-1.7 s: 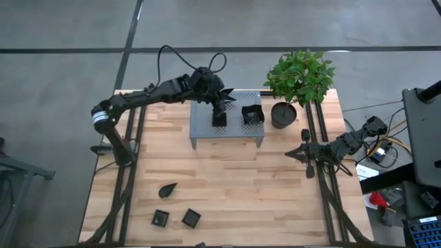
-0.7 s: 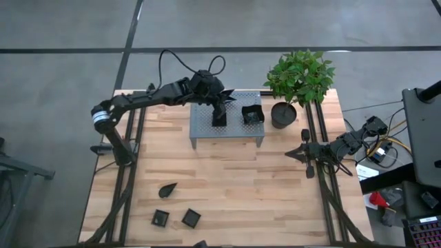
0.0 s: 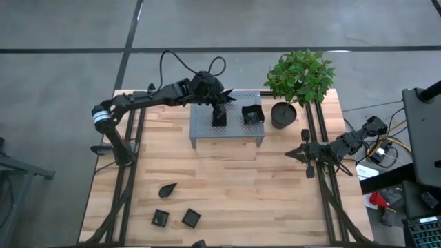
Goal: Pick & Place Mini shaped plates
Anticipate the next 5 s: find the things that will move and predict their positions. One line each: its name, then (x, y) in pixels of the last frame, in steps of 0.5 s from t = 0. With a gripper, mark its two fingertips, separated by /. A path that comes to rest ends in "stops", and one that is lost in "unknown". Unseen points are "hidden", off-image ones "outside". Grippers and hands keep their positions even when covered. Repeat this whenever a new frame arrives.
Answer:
robot's left gripper: (225, 95)/(225, 96) (223, 97)/(225, 99) (216, 108)/(217, 110) (201, 139)/(202, 142) (187, 182)/(187, 185) (177, 200)/(178, 202) (172, 197)/(173, 199) (174, 193)/(175, 195) stops

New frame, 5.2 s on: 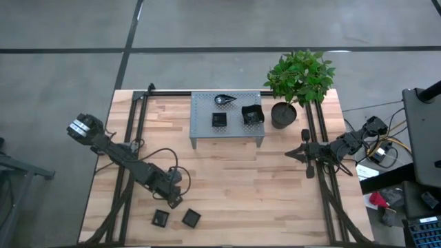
black teardrop plate: hidden (185, 181) (200, 159) (211, 121) (219, 96) (220, 96) (221, 97) stops
robot's left gripper: (176, 195)/(176, 195) (185, 195)/(185, 195) (207, 159)/(207, 159) (214, 120)/(214, 120) (218, 93)/(218, 93) (224, 96)/(224, 96) (225, 97)/(225, 97) (223, 97)/(223, 97) (223, 97)/(223, 97) (223, 95)/(224, 99) (213, 97)/(214, 100)

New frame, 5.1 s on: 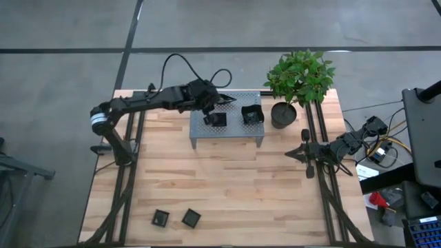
robot's left gripper: (212, 99)/(213, 101) (213, 120)/(214, 122) (210, 169)/(210, 171) (196, 207)/(195, 210) (192, 225)/(191, 228) (190, 230)/(189, 233) (191, 231)/(190, 234) (192, 231)/(191, 234) (192, 228)/(191, 231) stops

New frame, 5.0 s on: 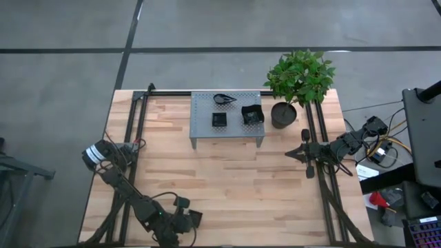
black square plate: (194, 218) (202, 186) (211, 153) (217, 129) (220, 119) stops
robot's left gripper: (193, 228)/(193, 228) (206, 197)/(206, 197) (212, 154)/(212, 154) (218, 134)/(218, 134) (220, 121)/(220, 121) (220, 119)/(220, 119) (218, 121)/(218, 121) (221, 120)/(221, 124) (223, 136)/(224, 141) (217, 176)/(218, 182) (201, 208)/(203, 213)

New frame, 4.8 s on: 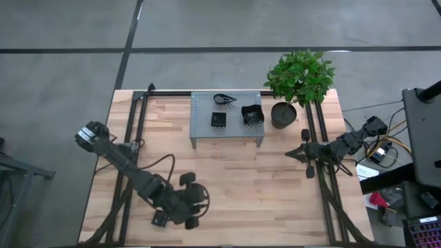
black square plate: (161, 218) hidden hidden hidden hidden (165, 198) (194, 184) (220, 149) (222, 122) (220, 118) (218, 117)
robot's left gripper: (209, 198)/(210, 204) (189, 220)/(192, 224) (173, 228)/(176, 232) (167, 224)/(171, 227) (167, 223)/(170, 226) (171, 223)/(171, 223) (201, 198)/(201, 198) (218, 151)/(218, 151) (219, 126)/(219, 126) (218, 121)/(218, 121) (218, 121)/(218, 121)

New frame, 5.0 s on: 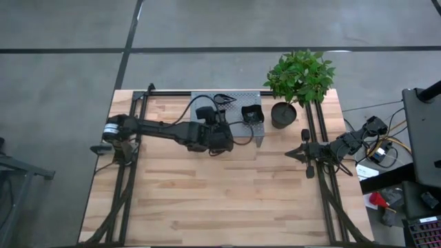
robot's left gripper: (218, 121)/(218, 121) (218, 124)/(218, 124) (218, 123)/(218, 123) (217, 121)/(219, 124) (222, 129)/(224, 133) (231, 168)/(231, 168) (213, 174)/(213, 174) (190, 159)/(190, 159) (181, 156)/(181, 156) stops

